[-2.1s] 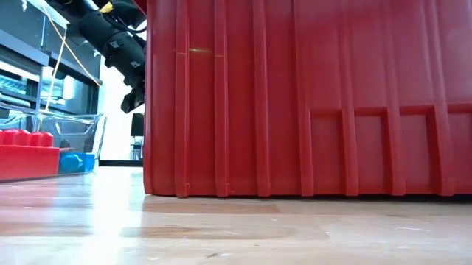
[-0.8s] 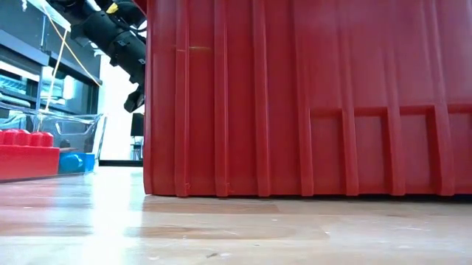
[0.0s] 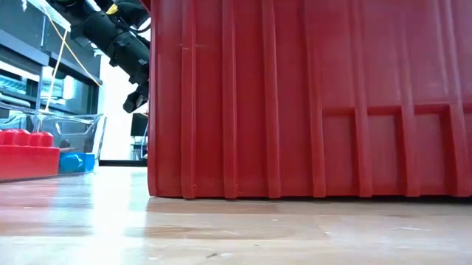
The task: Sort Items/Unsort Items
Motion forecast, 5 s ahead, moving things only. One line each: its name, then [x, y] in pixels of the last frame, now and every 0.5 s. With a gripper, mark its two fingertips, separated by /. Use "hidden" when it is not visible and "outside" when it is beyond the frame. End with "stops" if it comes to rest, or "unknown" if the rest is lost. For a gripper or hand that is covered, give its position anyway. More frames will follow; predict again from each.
black robot gripper: [191, 121]/[175, 126] [191, 121]/[175, 126] [192, 121]/[176, 126] [191, 121]/[175, 126] [192, 121]/[176, 125] [176, 131]/[159, 132] [119, 146]/[105, 143] [148, 115]/[136, 116] [159, 157]/[146, 154] [168, 170]/[154, 164] [173, 169]/[158, 163]

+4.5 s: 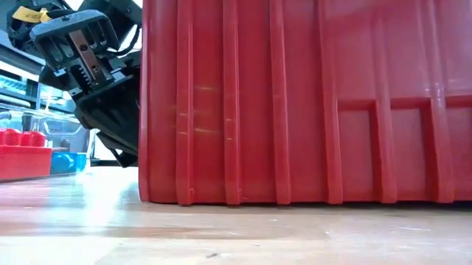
black robot gripper: [168, 170]/[154, 164] [173, 169]/[158, 163] [177, 167]/[162, 162] [180, 166]/[164, 162] [180, 166]/[164, 162] [182, 164]/[166, 160] [169, 153]/[163, 152] [119, 134]/[141, 143] [136, 91]/[143, 101] outside outside

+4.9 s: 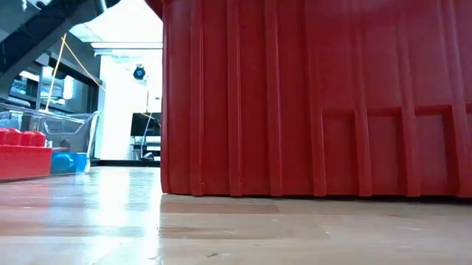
large red ribbed plastic bin: [317, 97] [316, 98] [314, 99] [313, 100] [302, 100] [291, 100] stops

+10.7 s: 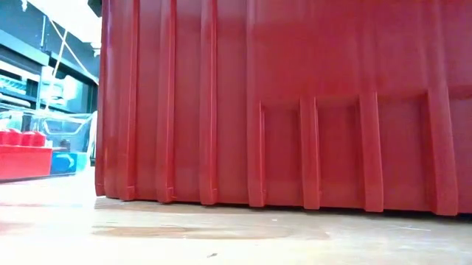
large red ribbed plastic bin: [289, 104] [289, 104] [290, 104] [296, 104] [299, 105] [298, 105] [297, 105] [296, 105] [298, 105] [301, 106] [294, 107]

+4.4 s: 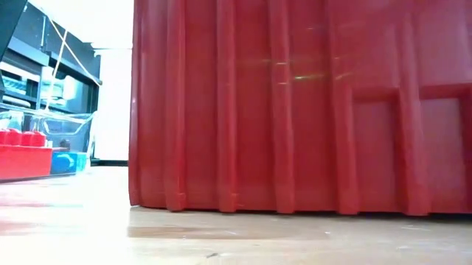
large red ribbed plastic bin: [302, 106] [295, 106] [294, 107] [299, 108] [302, 109] [312, 110] [287, 106] [277, 102] [271, 108] [264, 117] [256, 124]

